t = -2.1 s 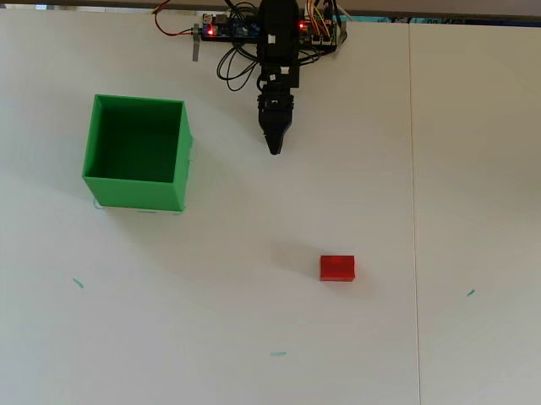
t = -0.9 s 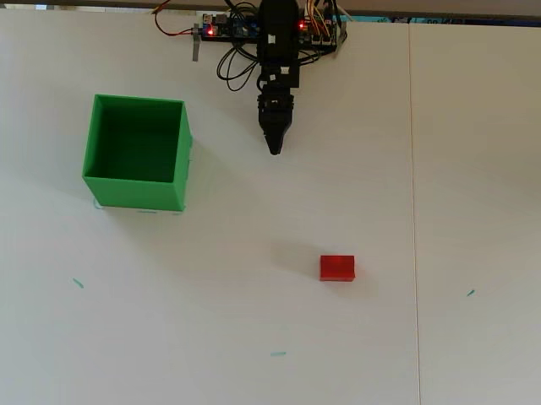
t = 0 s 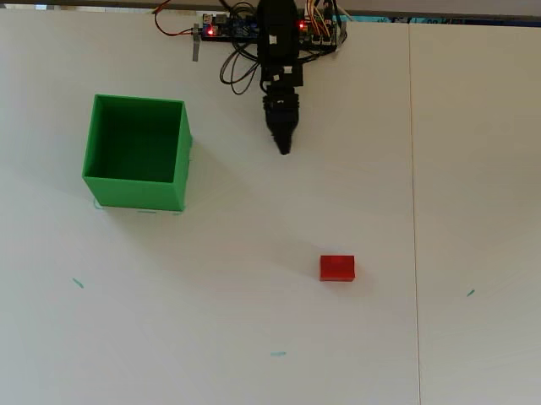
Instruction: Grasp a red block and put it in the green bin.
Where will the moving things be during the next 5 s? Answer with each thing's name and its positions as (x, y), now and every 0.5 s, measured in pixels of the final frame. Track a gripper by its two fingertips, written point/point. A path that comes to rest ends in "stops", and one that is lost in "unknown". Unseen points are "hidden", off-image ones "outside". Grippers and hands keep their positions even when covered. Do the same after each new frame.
black gripper: (285, 154)/(285, 152) (284, 185)/(284, 182) (283, 216)/(283, 213) (303, 248)/(303, 241) (342, 259)/(338, 248) (340, 258)/(336, 246) (326, 265)/(323, 251) (360, 264)/(352, 249) (352, 261)/(345, 246) (332, 263)/(327, 248) (324, 266)/(320, 250)

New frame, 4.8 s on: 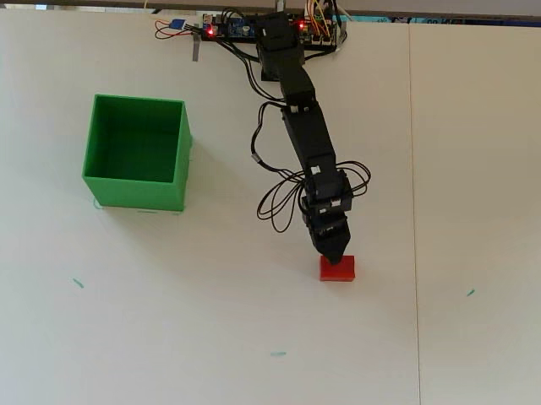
red block: (337, 268) (337, 268) (337, 268) (337, 268) (337, 268) (338, 268) (342, 267) (347, 265) (349, 264) stops
black gripper: (335, 262)/(330, 247) (308, 273)/(305, 254) (327, 271)/(323, 252) (335, 271)/(330, 252) (315, 279)/(312, 259) (316, 282)/(314, 261) (322, 283)/(319, 262) (335, 280)/(329, 259) (352, 275)/(344, 254) (369, 269)/(358, 249) (372, 269)/(361, 248)

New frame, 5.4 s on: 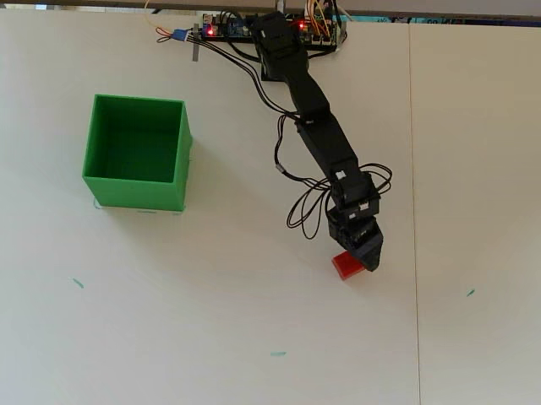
red block: (352, 262) (352, 262) (350, 263) (312, 247) (235, 209) (171, 174) (118, 143) (114, 127) (119, 127) (142, 159) (149, 161)
black gripper: (373, 270)/(361, 249) (365, 274)/(354, 252) (359, 277)/(349, 255) (313, 261)/(311, 240) (229, 218)/(234, 201) (160, 180)/(171, 166) (104, 145)/(120, 135) (99, 130)/(115, 120) (97, 117)/(114, 108) (108, 108)/(124, 99) (159, 99)/(167, 92)

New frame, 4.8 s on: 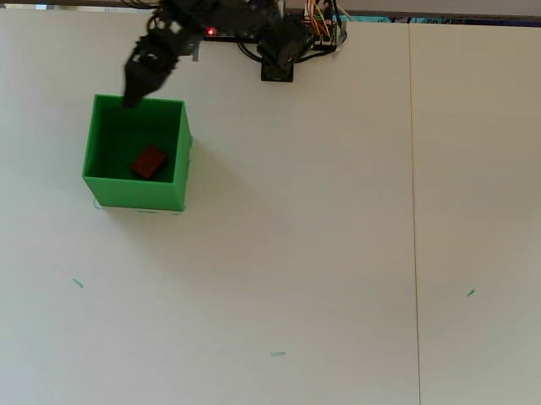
black gripper: (128, 105)/(138, 97) (207, 89)/(210, 85) (238, 83)/(239, 80) (251, 110)/(252, 108) (256, 142)/(256, 140) (261, 151)/(261, 149) (266, 153)/(266, 151) (269, 154)/(269, 152) (272, 154)/(272, 152) stops

